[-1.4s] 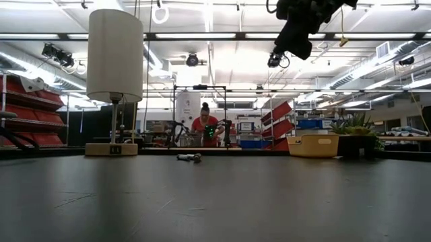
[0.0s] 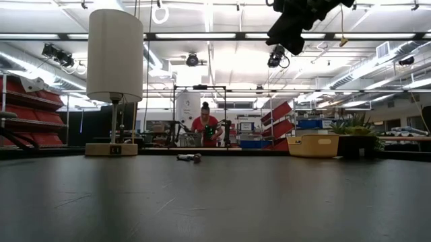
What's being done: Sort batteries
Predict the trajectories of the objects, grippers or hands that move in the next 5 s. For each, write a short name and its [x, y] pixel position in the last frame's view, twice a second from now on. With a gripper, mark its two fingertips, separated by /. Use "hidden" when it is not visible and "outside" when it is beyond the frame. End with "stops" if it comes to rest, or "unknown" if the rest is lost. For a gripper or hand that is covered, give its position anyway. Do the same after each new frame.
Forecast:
battery with reddish end: [197, 158] [197, 158] [197, 158] [199, 158] [201, 158] [203, 158] [230, 112] [257, 66] [279, 26] [281, 5] [274, 5]
left gripper: outside outside [172, 101]/[182, 95] [176, 115]/[187, 110] [184, 138]/[195, 136] [191, 161]/[204, 162] [222, 116]/[232, 114] [253, 71]/[260, 66] [279, 31]/[282, 23] [281, 9]/[283, 2] [280, 14]/[276, 1]
right gripper: [266, 44]/[267, 34] [268, 49]/[269, 40] [269, 54]/[270, 45] [270, 59]/[270, 50] [269, 63]/[269, 54] [269, 68]/[269, 58] [271, 47]/[274, 37] [273, 26]/[279, 17] [275, 9]/[283, 0] [277, 8]/[279, 0] [271, 8]/[273, 0]

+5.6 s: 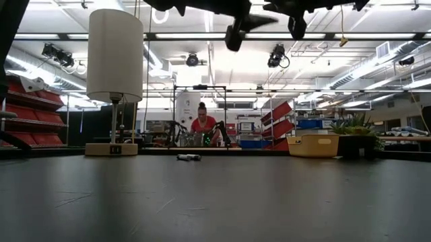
battery with reddish end: [267, 5] [292, 53] [300, 104] hidden hidden hidden hidden hidden hidden hidden hidden
left gripper: [278, 20]/[268, 0] [255, 58]/[261, 44] [244, 74]/[256, 63] [242, 75]/[255, 64] [228, 83]/[241, 73] [204, 96]/[217, 89] [181, 109]/[193, 105] [177, 134]/[194, 131] [180, 143]/[198, 142] [176, 150]/[194, 150] [170, 158]/[186, 159]
right gripper: [263, 7]/[265, 1] [290, 54]/[294, 53] [297, 104]/[302, 106] [300, 135]/[308, 137] [302, 126]/[309, 126] [298, 98]/[301, 95] [295, 71]/[294, 65] [302, 51]/[300, 44] [308, 41]/[306, 33] [311, 35]/[309, 27] [311, 35]/[310, 27]

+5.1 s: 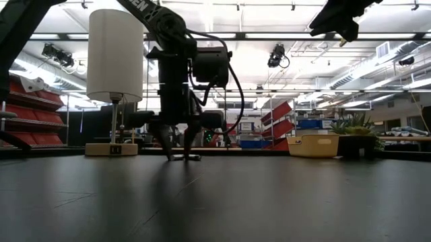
black and silver battery: [178, 158] [171, 157] [134, 91] hidden hidden hidden hidden hidden hidden hidden hidden
left gripper: [170, 160]/[186, 160] [166, 158]/[174, 158] [124, 90]/[130, 88] outside outside outside outside outside [168, 107]/[176, 103] [188, 133]/[193, 130] [189, 155]/[195, 156]
right gripper: [311, 36]/[310, 28] [311, 36]/[310, 28] [308, 40]/[306, 32] [302, 42]/[300, 34] [295, 43]/[294, 35] [292, 43]/[291, 35] [292, 42]/[291, 34] [288, 38]/[288, 29] [281, 44]/[280, 34] stops

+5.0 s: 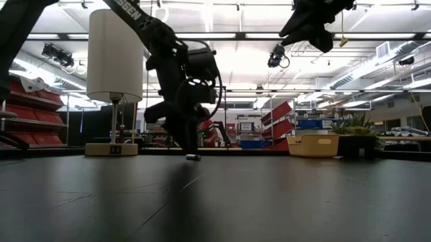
black and silver battery: [193, 157] [172, 157] [165, 156] [161, 155] [160, 155] [161, 155] [161, 156] [162, 156] [142, 117] [118, 67] [103, 38]
left gripper: [189, 155]/[195, 156] [182, 159]/[188, 161] [187, 141]/[191, 142] [167, 143]/[172, 143] [155, 150]/[160, 150] [155, 155]/[159, 156] [160, 157]/[164, 157] [164, 158]/[168, 158] [145, 119]/[150, 118] [121, 70]/[126, 66] [106, 40]/[111, 36]

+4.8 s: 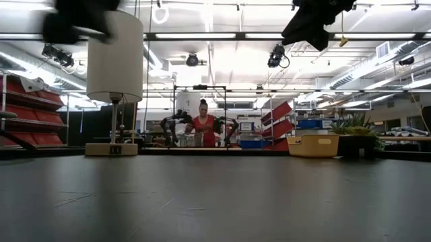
left gripper: [106, 40]/[111, 36] outside outside outside outside outside [102, 58]/[114, 49] [121, 50]/[128, 45] [114, 45]/[118, 42] [114, 71]/[116, 69] [117, 86]/[118, 84]
right gripper: [282, 44]/[281, 35] [281, 41]/[280, 32] [279, 38]/[278, 29] [277, 34]/[277, 25] [275, 30]/[275, 20] [269, 10]/[271, 2] outside [306, 26]/[306, 23] [308, 36]/[309, 33] [312, 50]/[312, 47] [318, 62]/[318, 59]

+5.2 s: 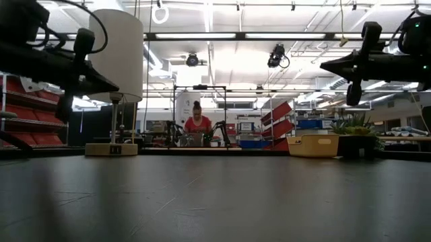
left gripper: [118, 91]/[119, 88] [121, 98]/[122, 95] [119, 102]/[120, 99] stops
right gripper: [320, 67]/[321, 64] [318, 84]/[319, 82] [318, 103]/[319, 101] [319, 110]/[319, 108] stops

